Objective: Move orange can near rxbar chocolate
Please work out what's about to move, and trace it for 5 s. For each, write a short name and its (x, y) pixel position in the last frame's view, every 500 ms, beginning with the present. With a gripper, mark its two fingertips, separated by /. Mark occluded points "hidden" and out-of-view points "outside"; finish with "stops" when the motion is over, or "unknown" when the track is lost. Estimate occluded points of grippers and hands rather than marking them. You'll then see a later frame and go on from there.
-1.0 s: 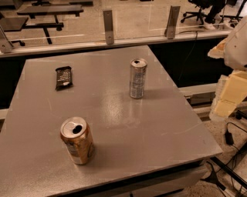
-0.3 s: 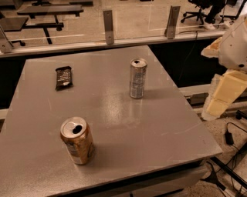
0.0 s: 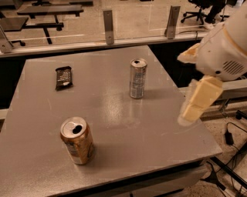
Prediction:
orange can: (78, 141) (78, 141) (78, 141) (78, 141) (78, 141) (78, 141) (78, 130) (79, 115) (80, 99) (76, 88) (73, 80)
robot gripper with yellow fingers: (183, 122)/(178, 58) (148, 136)/(143, 70) (114, 152)/(109, 82) (94, 164)/(87, 94) (83, 171)/(75, 100) (76, 160)/(70, 117) (73, 143)/(70, 112) (73, 124)/(71, 96) (73, 105)/(73, 81) (69, 92)/(70, 70) (66, 83)/(67, 64)

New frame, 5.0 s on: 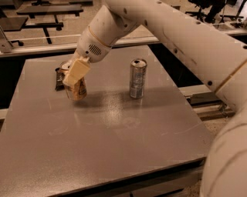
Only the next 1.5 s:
orange can: (73, 80) (75, 77) (77, 76) (78, 75)
robot gripper with yellow fingers: (66, 83)/(67, 64) (67, 79)/(69, 62) (69, 78)/(70, 62) (71, 78)/(72, 62)

